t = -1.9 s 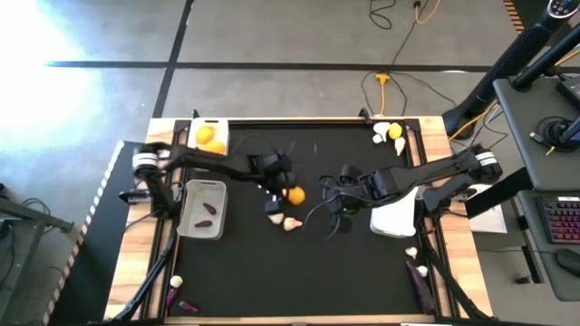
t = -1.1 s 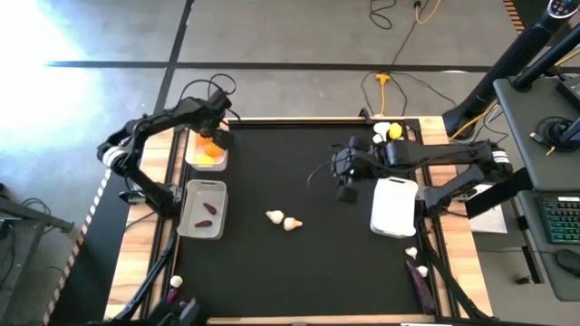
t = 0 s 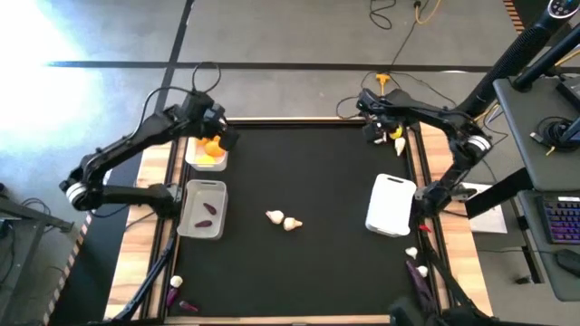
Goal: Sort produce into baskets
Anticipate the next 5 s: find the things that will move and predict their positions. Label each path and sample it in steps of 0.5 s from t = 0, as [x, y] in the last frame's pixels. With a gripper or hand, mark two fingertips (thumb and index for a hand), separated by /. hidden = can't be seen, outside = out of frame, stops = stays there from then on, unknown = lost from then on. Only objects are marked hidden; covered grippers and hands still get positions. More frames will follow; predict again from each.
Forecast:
yellow lemon: [395, 131] [395, 131] [395, 131] [395, 129] [394, 129] [393, 128] [393, 128] [393, 132] [370, 141] [318, 159] [297, 187]
left gripper: [219, 147]/[203, 137] [221, 148]/[208, 137] [223, 150]/[213, 138] [225, 150]/[213, 138] [224, 153]/[211, 140] [225, 154]/[214, 141] [227, 156]/[216, 143] [226, 156]/[215, 143] [223, 163]/[217, 146] [225, 181]/[228, 160] [254, 206]/[253, 186]
right gripper: [371, 129]/[382, 116] [374, 131]/[385, 119] [377, 134]/[389, 122] [383, 135]/[398, 124] [384, 134]/[399, 124] [381, 133]/[396, 121] [381, 134]/[393, 120] [385, 138]/[394, 125] [365, 146]/[372, 135] [316, 165]/[319, 152] [297, 193]/[297, 180]
hand on the right: outside outside outside outside [395, 317]/[417, 313] outside [414, 312]/[443, 285] [416, 315]/[443, 292] [417, 317]/[443, 297] outside outside

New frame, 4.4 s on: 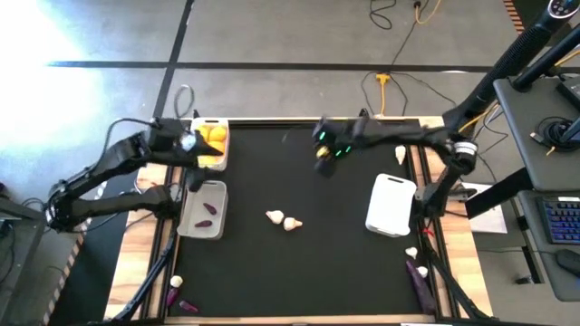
yellow lemon: [323, 152] [297, 185] [295, 188] [295, 188] [287, 181] [275, 173] [228, 152] [202, 148] [198, 154] stops
left gripper: [218, 175]/[223, 153] [249, 206]/[249, 186] [271, 204]/[273, 182] [286, 196]/[290, 180] [282, 187]/[286, 174] [273, 179]/[278, 167] [230, 158]/[226, 146] [211, 158]/[204, 144] [201, 212]/[205, 197] [183, 281]/[198, 272] [184, 292]/[196, 284]
right gripper: [321, 158]/[324, 146] [297, 191]/[297, 178] [302, 195]/[301, 178] [317, 215]/[316, 196] [324, 205]/[323, 186] [327, 186]/[327, 168] [323, 180]/[325, 162] [320, 179]/[322, 161] [318, 181]/[318, 163] [318, 189]/[317, 171] [321, 202]/[321, 184]

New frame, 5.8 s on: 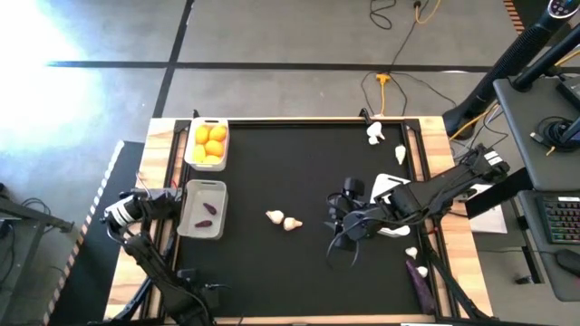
left gripper: [185, 310]/[192, 302] [197, 266]/[204, 260] [205, 229]/[213, 222] [198, 216]/[207, 206] [207, 234]/[221, 220] [181, 294]/[199, 285] [169, 302]/[185, 296] [170, 301]/[184, 296] [176, 305]/[188, 300] [201, 273]/[213, 268] [200, 234]/[211, 227]
right gripper: [326, 224]/[328, 206] [327, 229]/[329, 211] [329, 237]/[332, 218] [337, 252]/[342, 233] [336, 251]/[341, 232] [334, 249]/[339, 230] [336, 254]/[342, 235] [338, 256]/[344, 237] [339, 256]/[344, 237] [339, 255]/[344, 236] [345, 262]/[351, 243]

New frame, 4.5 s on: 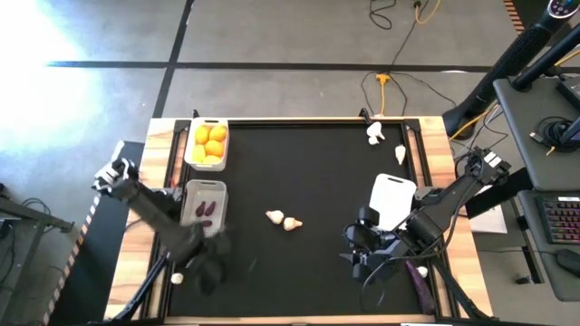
pinkish garlic bulb: [292, 224] [292, 224] [292, 224] [292, 224] hidden hidden hidden hidden hidden hidden [380, 207]
left gripper: [201, 273]/[213, 268] [200, 234]/[211, 227] [204, 219]/[213, 206] [218, 222]/[222, 202] [232, 222]/[230, 203] [239, 220]/[236, 203] [248, 224]/[246, 209] [255, 227]/[254, 213] [252, 233]/[251, 218] [242, 250]/[243, 236] [241, 253]/[242, 239]
right gripper: [339, 255]/[344, 236] [345, 262]/[351, 243] [329, 257]/[333, 238] [301, 243]/[303, 223] [289, 231]/[290, 215] [309, 225]/[309, 213] [353, 216]/[353, 204] [379, 212]/[378, 199] [374, 214]/[372, 195] [304, 218]/[306, 199] [283, 223]/[286, 206]

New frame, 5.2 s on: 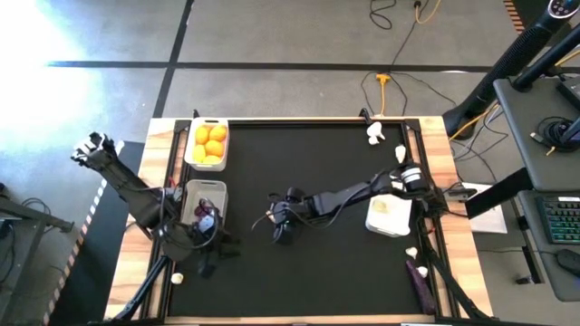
pinkish garlic bulb: [275, 216] [276, 213] hidden hidden hidden [396, 191] [396, 189] [397, 187] [397, 187] [396, 192] hidden
left gripper: [240, 254]/[241, 240] [248, 246]/[246, 232] [250, 243]/[248, 229] [251, 241]/[249, 227] [252, 240]/[250, 226] [253, 240]/[251, 226] [253, 242]/[251, 228] stops
right gripper: [275, 225]/[277, 208] [276, 219]/[279, 207] [319, 211]/[319, 199] [371, 203]/[369, 189] [392, 222]/[386, 207] [391, 259]/[381, 244] [400, 258]/[389, 244] [409, 256]/[397, 244] [413, 257]/[402, 247] [409, 262]/[401, 254] [400, 234]/[393, 224]

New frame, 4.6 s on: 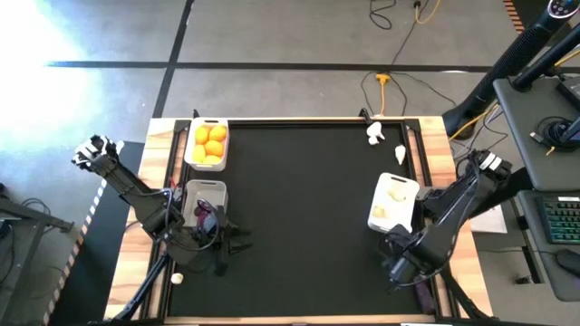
long dark eggplant: [421, 288] [421, 288] [421, 288] [421, 288] hidden hidden [421, 288] [421, 288] [421, 288] [417, 290] [369, 271]
left gripper: [253, 244]/[251, 232] [254, 245]/[252, 233] [254, 250]/[253, 237] [253, 254]/[253, 240] stops
right gripper: [409, 264]/[401, 255] [397, 225]/[391, 216] [385, 227]/[380, 213] [385, 242]/[377, 227] [421, 296]/[404, 289] [425, 289]/[407, 285] [423, 286]/[405, 282] [422, 282]/[404, 276] [419, 277]/[405, 273] [416, 278]/[403, 275] [372, 264]/[359, 260]

